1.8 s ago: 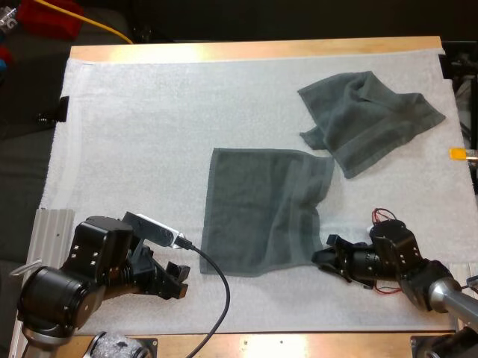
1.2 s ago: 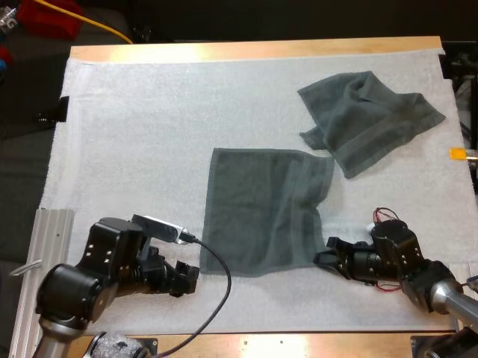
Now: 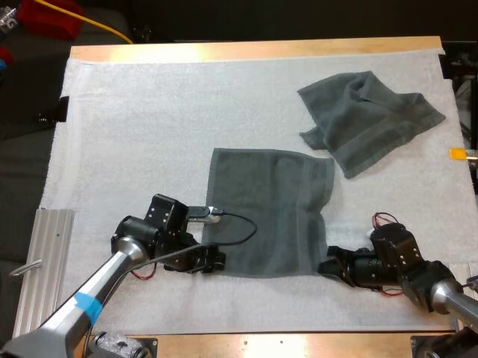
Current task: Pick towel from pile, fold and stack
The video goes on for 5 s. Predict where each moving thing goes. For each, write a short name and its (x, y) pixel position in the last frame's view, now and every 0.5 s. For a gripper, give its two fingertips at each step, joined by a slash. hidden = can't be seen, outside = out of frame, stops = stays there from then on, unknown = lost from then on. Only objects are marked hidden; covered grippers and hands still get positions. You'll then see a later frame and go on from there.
dark gray towel: (267, 213) (267, 213) (267, 213) (270, 224) (273, 238) (274, 239) (273, 227) (272, 218) (273, 211) stops
robot's left gripper: (200, 263)/(228, 258) (209, 263)/(235, 258) (219, 263)/(232, 260) (224, 270)/(224, 270) (235, 299)/(235, 299) (236, 299)/(236, 299) (229, 252)/(230, 252) (233, 223)/(233, 223) (231, 206)/(232, 205) (225, 200)/(225, 199) (222, 205)/(239, 192)
robot's right gripper: (323, 266)/(324, 267) (323, 267)/(324, 267) (323, 267)/(324, 267) (323, 262)/(324, 263) (336, 282)/(338, 283) (337, 281)/(338, 282) (323, 248)/(324, 249) (325, 215)/(326, 216) (330, 194)/(330, 195) (330, 188)/(330, 189) (325, 176)/(332, 188)

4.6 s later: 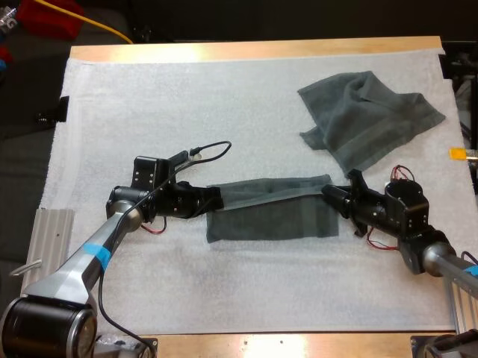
robot's left gripper: (225, 199)/(225, 199) (222, 201)/(239, 189) (212, 190)/(231, 182) (197, 199)/(219, 195) (188, 217)/(212, 216) (180, 231)/(206, 232) (180, 233)/(206, 233) (181, 236)/(206, 236) (181, 239)/(206, 238) (183, 242)/(208, 241) (188, 244)/(211, 245)
robot's right gripper: (330, 188)/(330, 189) (322, 171)/(330, 184) (319, 169)/(326, 179) (322, 190)/(335, 195) (329, 211)/(349, 212) (345, 217)/(372, 208) (347, 217)/(372, 211) (333, 211)/(352, 209) (324, 205)/(341, 206) (314, 211)/(328, 212) (321, 212)/(322, 212)

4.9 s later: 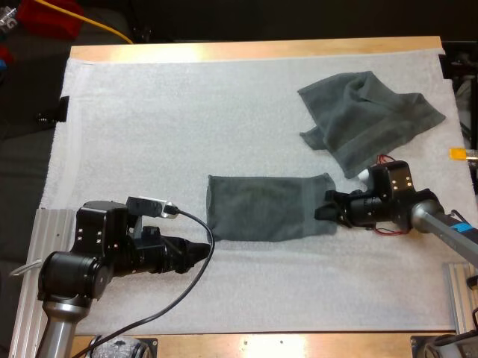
dark gray towel: (272, 207) (288, 209) (329, 209) (317, 210) (308, 211) (302, 213) stops
robot's left gripper: (187, 244)/(210, 244) (191, 245)/(213, 246) (191, 245)/(213, 246) (191, 245)/(213, 246) (191, 245)/(213, 246) (191, 245)/(213, 246) (191, 245)/(213, 246) (191, 245)/(213, 246) (191, 245)/(213, 246) (190, 244)/(214, 245) (191, 232)/(215, 235)
robot's right gripper: (320, 211)/(323, 212) (339, 214)/(341, 214) (383, 204)/(385, 204) (355, 206)/(356, 205) (312, 210)/(314, 210) (296, 219)/(297, 219) (279, 221)/(295, 218) (256, 231)/(279, 224) (262, 224)/(287, 213) (283, 219)/(311, 205) (295, 220)/(324, 204)

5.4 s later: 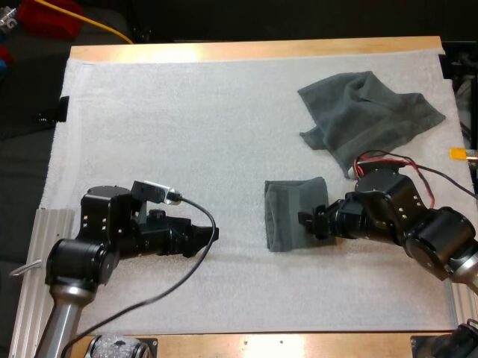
dark gray towel: (300, 214) (300, 214) (300, 214) (300, 214) (300, 214) (300, 214) (300, 214) (301, 213) (303, 213) (295, 214) (248, 215)
robot's left gripper: (195, 224)/(218, 226) (202, 215)/(225, 211) (231, 216)/(257, 212) (250, 223)/(277, 216) (262, 216)/(288, 207) (266, 227)/(291, 216) (271, 230)/(295, 218) (284, 237)/(308, 224) (297, 232)/(317, 222) (294, 230)/(296, 230) (240, 225)/(242, 225)
robot's right gripper: (301, 215)/(332, 198) (302, 215)/(333, 197) (302, 215)/(333, 197) (302, 215)/(333, 197) (302, 215)/(333, 197) (302, 215)/(333, 197) (302, 215)/(333, 197) (302, 215)/(333, 197) (302, 215)/(333, 197) (302, 214)/(333, 197) (293, 203)/(324, 190)

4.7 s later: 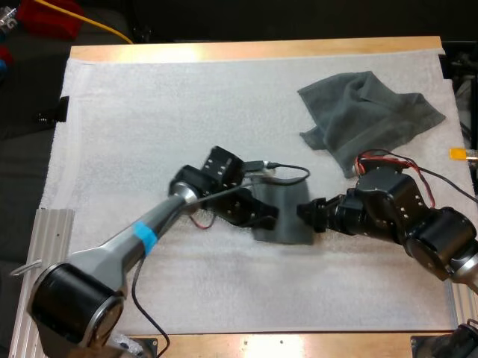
dark gray towel: (282, 211) (226, 218) (173, 211) (144, 210) (129, 210) (124, 210) (119, 210) stops
robot's left gripper: (277, 223)/(279, 223) (215, 227)/(217, 227) (158, 216)/(160, 216) (124, 215)/(126, 215) (103, 213)/(114, 214) (81, 202)/(117, 203) (95, 189)/(133, 186) (120, 186)/(156, 181) (118, 195)/(154, 190) (128, 202)/(164, 201) (124, 204)/(162, 206)
robot's right gripper: (299, 208)/(331, 194) (289, 206)/(319, 191) (287, 210)/(315, 195) (286, 211)/(313, 196) (285, 213)/(312, 197) (285, 213)/(312, 197) (285, 214)/(312, 196) (320, 200)/(350, 183) (379, 204)/(416, 185) (394, 201)/(432, 184) (428, 192)/(473, 183)

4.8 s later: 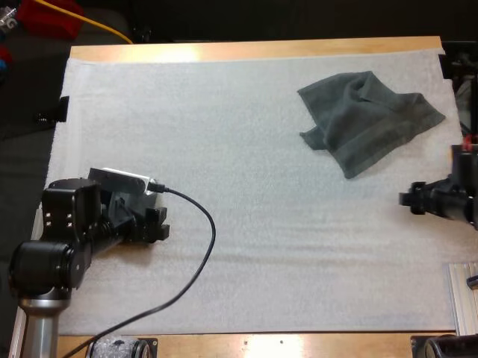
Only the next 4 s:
robot's left gripper: (128, 203)/(165, 204) (116, 209)/(156, 212) (99, 245)/(141, 252) (84, 312)/(129, 323) (92, 309)/(135, 320) (112, 264)/(152, 274) (116, 261)/(155, 270) stops
robot's right gripper: (417, 194)/(458, 184) (437, 193)/outside (456, 226)/outside (469, 273)/outside (455, 273)/outside (435, 254)/outside (427, 258)/(472, 252) stops

